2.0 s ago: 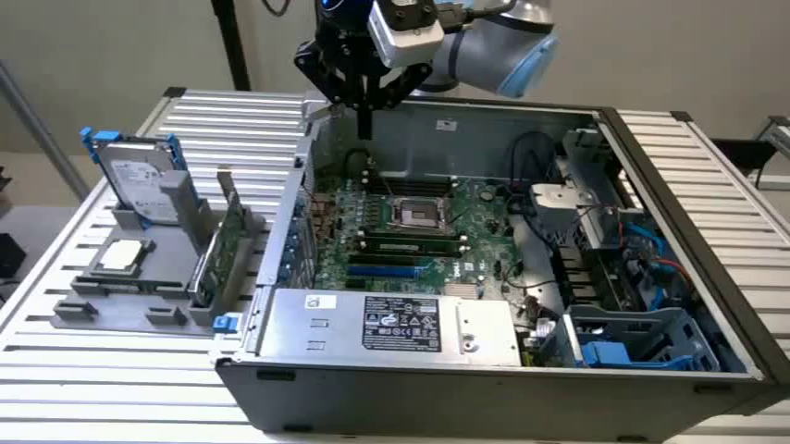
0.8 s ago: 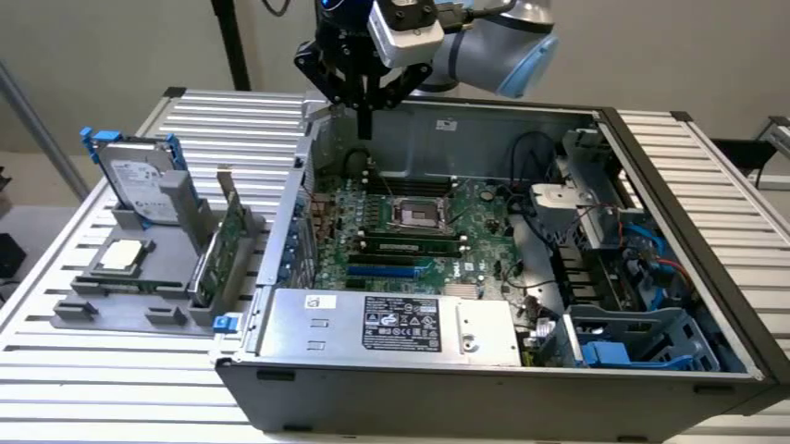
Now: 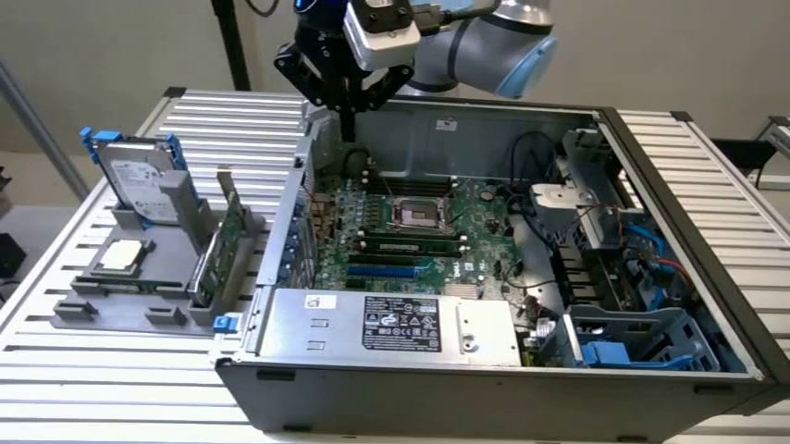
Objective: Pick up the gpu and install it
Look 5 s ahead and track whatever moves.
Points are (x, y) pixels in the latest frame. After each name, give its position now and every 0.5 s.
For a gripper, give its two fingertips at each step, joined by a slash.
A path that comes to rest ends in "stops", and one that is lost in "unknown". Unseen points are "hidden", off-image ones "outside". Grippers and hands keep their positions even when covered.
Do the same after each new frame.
gripper: (349, 136)/(349, 136) (328, 139)/(327, 139) (306, 142)/(305, 142) (283, 144)/(282, 144) (260, 147)/(260, 147) (237, 149)/(237, 149) (215, 152)/(214, 152) (194, 155)/(193, 155) (184, 156)/(183, 155) stops

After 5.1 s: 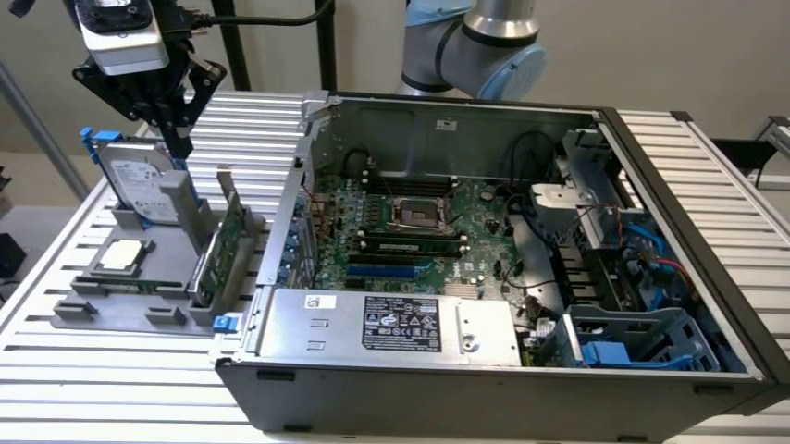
gripper: (184, 155)/(183, 155) (192, 156)/(175, 155) (200, 156)/(167, 154) (206, 161)/(165, 159) (209, 168)/(168, 166) (211, 175)/(171, 173) (213, 181)/(174, 179) (215, 187)/(177, 185) (217, 194)/(179, 191) (219, 199)/(181, 197) (221, 205)/(184, 203)

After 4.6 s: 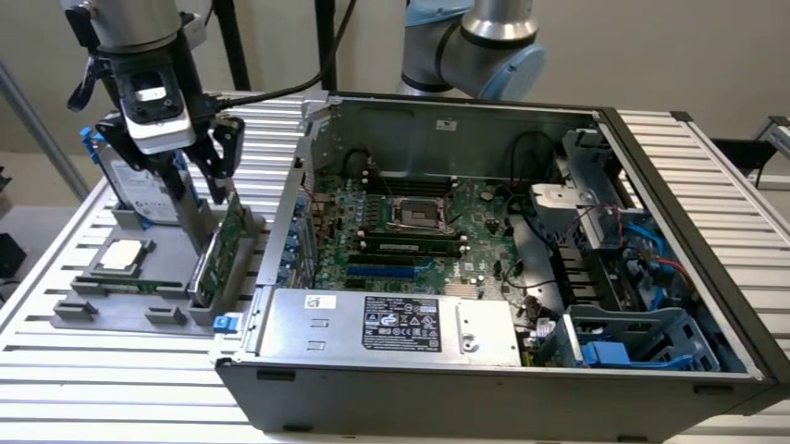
gripper: (220, 201)/(182, 198) (221, 206)/(184, 204) (222, 212)/(186, 210) (224, 218)/(188, 216) (225, 223)/(189, 221) (226, 229)/(191, 227) (227, 234)/(192, 232) (228, 241)/(193, 239) (229, 247)/(194, 245) stops

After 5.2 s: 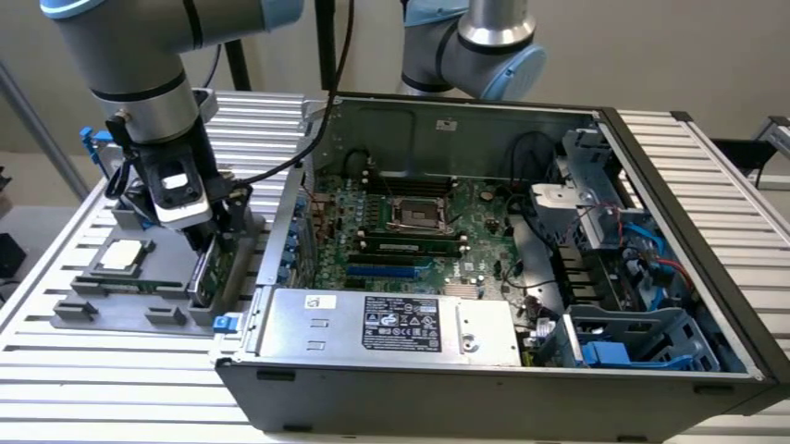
green graphics card: (219, 248) (220, 248) (221, 248) (221, 248) (221, 248) (221, 248) (221, 248) (220, 248) (219, 247) (214, 240) (209, 231)
gripper: (227, 249)/(200, 247) (226, 249)/(205, 247) (228, 248)/(210, 247) (225, 249)/(213, 248) (225, 249)/(213, 249) (225, 250)/(212, 249) (224, 249)/(211, 250) (224, 249)/(211, 250) (223, 247)/(210, 247) (218, 238)/(205, 238) (213, 225)/(199, 226)

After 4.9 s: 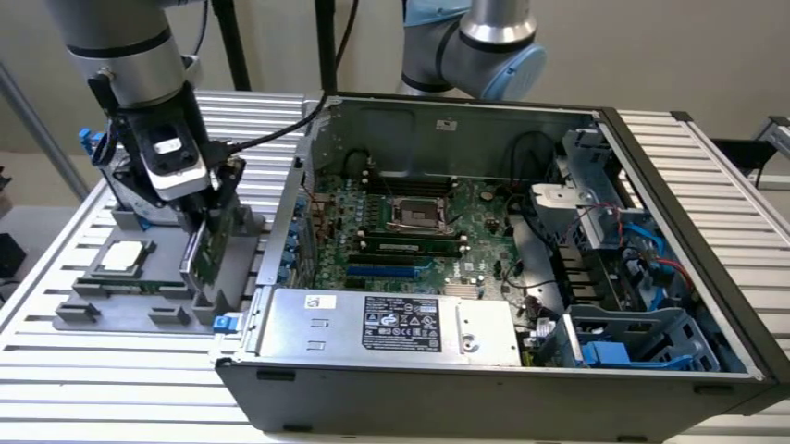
green graphics card: (210, 233) (207, 224) (205, 215) (205, 203) (211, 190) (223, 174) (239, 162) (257, 153) (276, 144) (295, 138) (320, 144)
gripper: (214, 228)/(200, 228) (210, 215)/(195, 215) (208, 201)/(193, 201) (209, 186)/(193, 186) (216, 170)/(200, 170) (229, 154)/(212, 153) (245, 136)/(228, 135) (263, 117)/(245, 116) (284, 111)/(265, 111) (308, 112)/(289, 112) (333, 116)/(314, 115)

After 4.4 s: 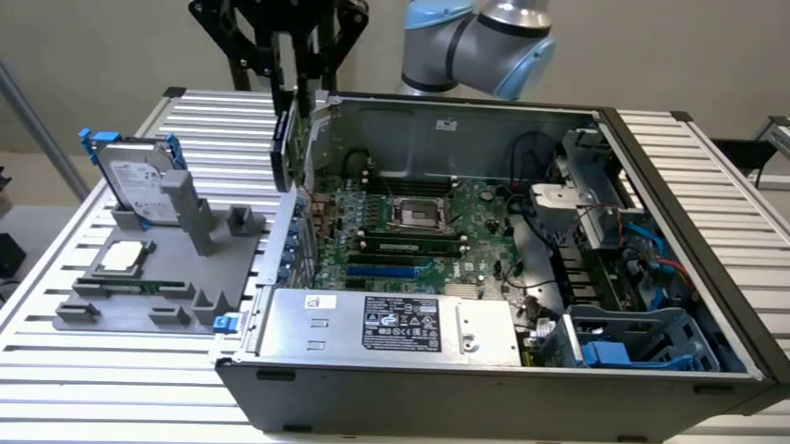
green graphics card: (290, 137) (315, 143) (340, 149) (365, 154) (389, 160) (411, 167) (433, 173) (455, 179) stops
gripper: (303, 112)/(284, 111) (328, 115)/(309, 114) (353, 121)/(334, 120) (377, 128)/(359, 127) (401, 135)/(383, 134) (423, 142)/(406, 141) (446, 149)/(429, 149) (465, 157)/(449, 156) stops

